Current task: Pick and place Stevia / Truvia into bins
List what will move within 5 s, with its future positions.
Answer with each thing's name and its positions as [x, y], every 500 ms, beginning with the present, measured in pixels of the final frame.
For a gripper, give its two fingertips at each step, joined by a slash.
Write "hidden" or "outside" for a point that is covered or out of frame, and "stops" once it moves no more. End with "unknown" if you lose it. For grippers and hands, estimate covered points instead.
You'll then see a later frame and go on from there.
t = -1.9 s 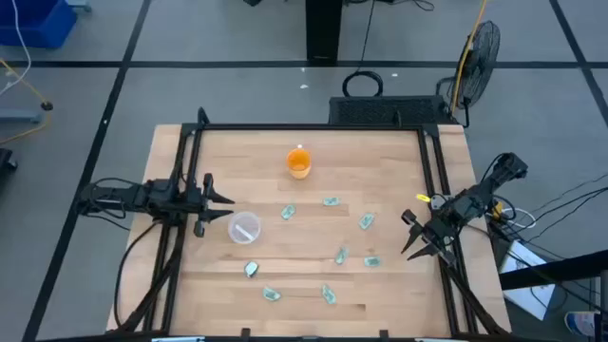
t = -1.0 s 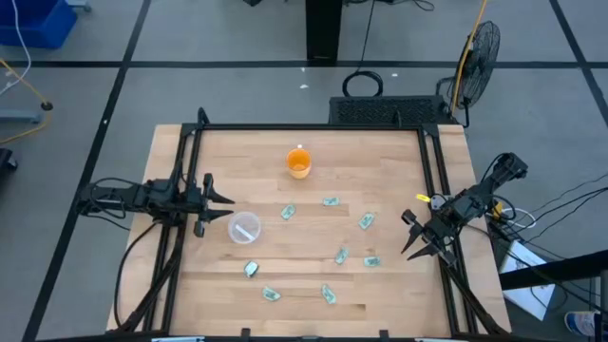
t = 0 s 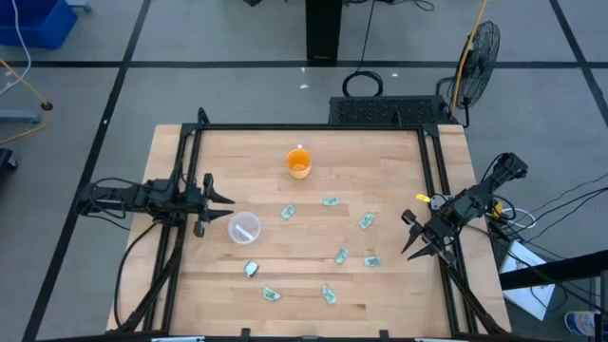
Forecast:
robot's left gripper: [234, 203]/[233, 212] [234, 203]/[233, 212] [234, 203]/[233, 212] [234, 203]/[233, 212] [234, 203]/[233, 211] [232, 196]/[230, 204] [225, 171]/[226, 179] [231, 174]/[233, 182] [242, 245]/[239, 253] [246, 273]/[244, 281] [250, 269]/[249, 277]

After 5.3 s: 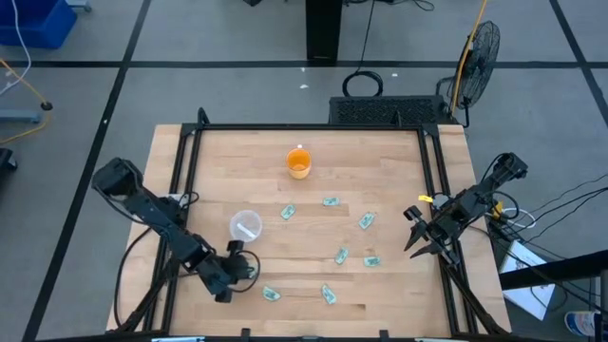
green and white sweetener packet: [252, 272] [248, 244] hidden hidden hidden hidden hidden hidden hidden hidden [251, 229]
green sweetener packet: [366, 220] [366, 220] [366, 220] [366, 220] [366, 220] [366, 220] [366, 220] [366, 220] [358, 220] [323, 218] [289, 216]
robot's left gripper: [250, 277]/[249, 278] [237, 230]/[237, 231] [241, 226]/[241, 227] [248, 228]/[248, 230] [252, 226]/[252, 231] [255, 224]/[254, 233] [268, 221]/[267, 231] [273, 221]/[273, 232] [274, 221]/[273, 232] [265, 209]/[265, 220] [229, 173]/[232, 184]
robot's right gripper: [412, 256]/[407, 250] [415, 254]/[410, 248] [406, 242]/[402, 235] [397, 226]/[396, 219] [392, 217]/[391, 209] [370, 219]/[371, 209] [356, 218]/[361, 211] [364, 220]/[369, 215] [368, 217]/[372, 213] [355, 216]/[355, 216] [291, 208]/[291, 208]

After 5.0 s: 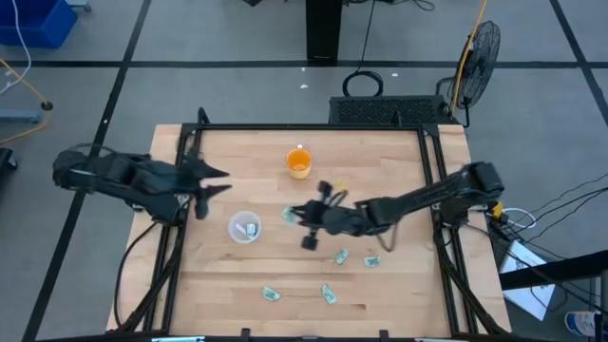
green sweetener packet: [289, 216] [273, 221] [256, 225] [250, 227] stops
robot's left gripper: [229, 173]/[232, 184] [220, 167]/[223, 178] [227, 171]/[229, 181] [229, 172]/[232, 183] [233, 177]/[236, 187] [273, 200]/[276, 210] [289, 205]/[293, 213] [287, 200]/[292, 207] [288, 201]/[288, 201] [285, 205]/[286, 208] [283, 203]/[286, 209]
robot's right gripper: [291, 208]/[291, 208] [250, 210]/[250, 210] [249, 216]/[249, 216] [247, 220]/[248, 214] [269, 220]/[269, 213] [310, 220]/[310, 213] [330, 223]/[330, 218] [336, 215]/[336, 210] stops

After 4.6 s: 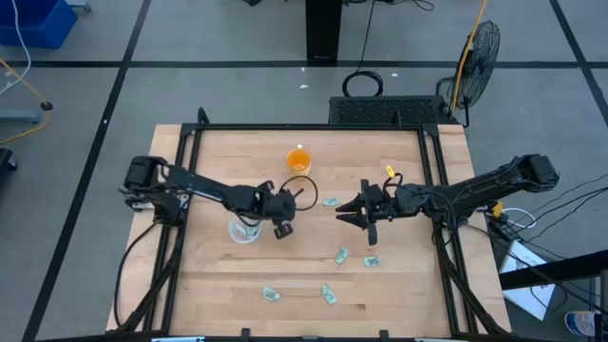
green sweetener packet: [331, 201] [331, 201] [331, 201] [331, 201] [331, 201] [331, 201] [331, 201] [331, 201] [331, 201] [323, 206] [311, 215]
robot's left gripper: [284, 206]/[286, 210] [284, 205]/[285, 207] [275, 210]/[275, 210] [240, 223]/[240, 223] [242, 227]/[243, 228] [242, 219]/[245, 225] [249, 219]/[251, 225] [251, 219]/[253, 225] [254, 219]/[256, 225] [254, 218]/[256, 225] [276, 216]/[278, 223]
robot's right gripper: [336, 215]/[336, 209] [336, 215]/[336, 209] [336, 215]/[336, 209] [338, 218]/[337, 212] [335, 215]/[336, 209] [333, 211]/[334, 206] [331, 212]/[332, 203] [334, 198]/[339, 190] [333, 201]/[337, 195] [334, 197]/[334, 197] [315, 206]/[315, 206]

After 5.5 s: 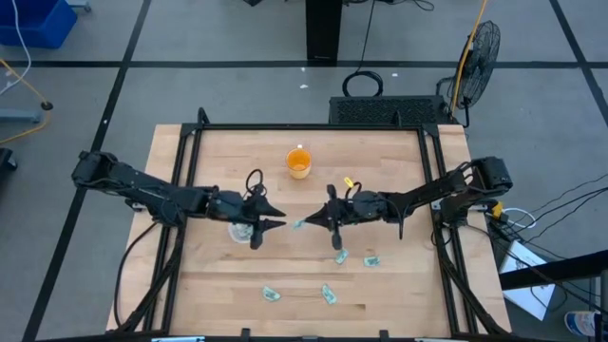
green sweetener packet: [299, 223] [299, 223] [299, 222] [298, 220] [278, 219] [250, 226] [245, 229] stops
robot's left gripper: [285, 216]/[286, 223] [294, 213]/[294, 226] [299, 215]/[299, 226] [299, 220]/[299, 221] [283, 221]/[283, 221] [238, 219]/[238, 220] [240, 222]/[242, 226] [250, 226]/[251, 232] [255, 222]/[255, 228] stops
robot's right gripper: [305, 220]/[305, 220] [304, 220]/[304, 220] [304, 219]/[304, 219] [304, 216]/[304, 216] [305, 221]/[305, 212] [307, 221]/[307, 211] [308, 225]/[309, 214] [323, 251]/[321, 240] [339, 251]/[340, 240] [343, 251]/[344, 243] [344, 251]/[344, 251]

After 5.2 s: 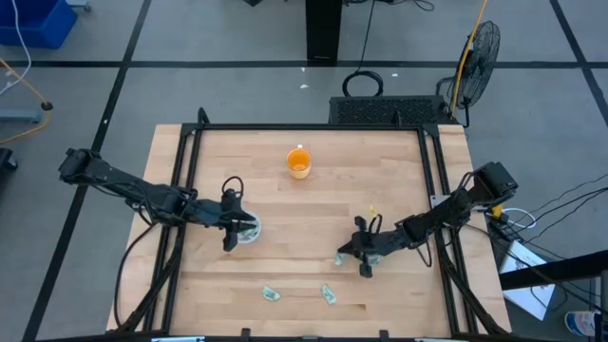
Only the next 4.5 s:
green sweetener packet: [339, 256] [315, 249] [295, 233] [292, 227] [291, 226] [288, 224] [286, 222] [285, 221] [268, 222] [247, 225]
robot's left gripper: [255, 219]/[256, 226] [263, 218]/[263, 224] [272, 221]/[272, 227] [281, 216]/[282, 225] [286, 216]/[287, 227] [287, 216]/[287, 227] [287, 214]/[288, 225] [287, 219]/[287, 220] [286, 219]/[286, 219] [246, 219]/[246, 219]
robot's right gripper: [337, 251]/[337, 251] [314, 241]/[314, 241] [293, 225]/[293, 225] [291, 219]/[291, 219] [289, 218]/[289, 218] [287, 217]/[287, 217] [285, 216]/[285, 216] [286, 216]/[286, 216] [287, 220]/[287, 213] [287, 222]/[288, 212]

